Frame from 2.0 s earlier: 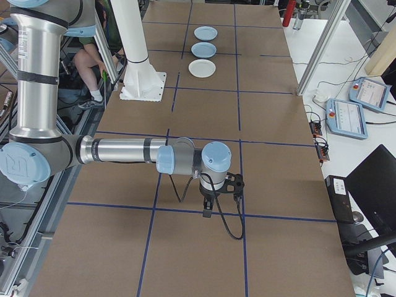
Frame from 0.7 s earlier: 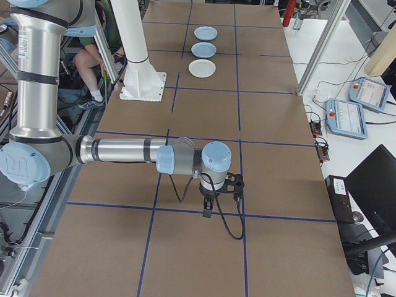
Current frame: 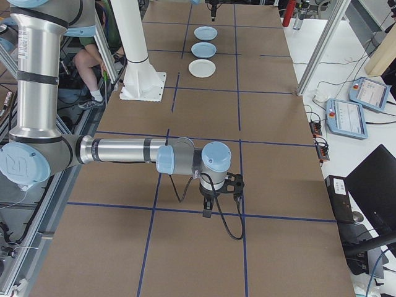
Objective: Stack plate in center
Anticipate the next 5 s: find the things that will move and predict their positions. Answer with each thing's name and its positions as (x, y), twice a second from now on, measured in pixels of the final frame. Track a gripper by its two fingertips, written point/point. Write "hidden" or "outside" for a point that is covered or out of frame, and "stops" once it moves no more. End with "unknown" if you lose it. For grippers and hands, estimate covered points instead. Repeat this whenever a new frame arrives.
light blue plate: (205, 33) (205, 33) (205, 33) (205, 34) (205, 34) (209, 34) (211, 36) (208, 40) (206, 45) (204, 47) (204, 49)
left gripper: (213, 22)/(213, 20) (211, 25)/(211, 23) (209, 28)/(209, 25) (207, 29)/(207, 27) (206, 28)/(206, 27) (208, 28)/(208, 27) (209, 29)/(209, 28) (207, 34)/(207, 33) (204, 39)/(204, 37) stops

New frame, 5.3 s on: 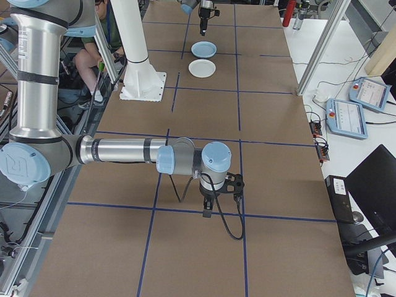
left gripper: (203, 36)/(202, 34) (202, 45)/(201, 43) (201, 53)/(200, 51) (200, 62)/(199, 59) (198, 62)/(196, 60) (196, 62)/(194, 61) (196, 60)/(194, 58) (197, 62)/(195, 60) stops

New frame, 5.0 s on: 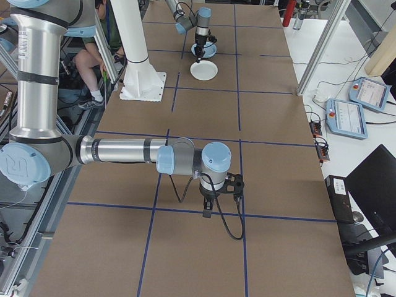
white plate: (204, 71) (204, 62) (204, 54) (205, 46) stops
left gripper: (198, 63)/(197, 62) (200, 55)/(199, 54) (201, 47)/(201, 46) (203, 40)/(203, 38) (205, 37)/(205, 36) (206, 35)/(206, 33) outside outside outside outside outside

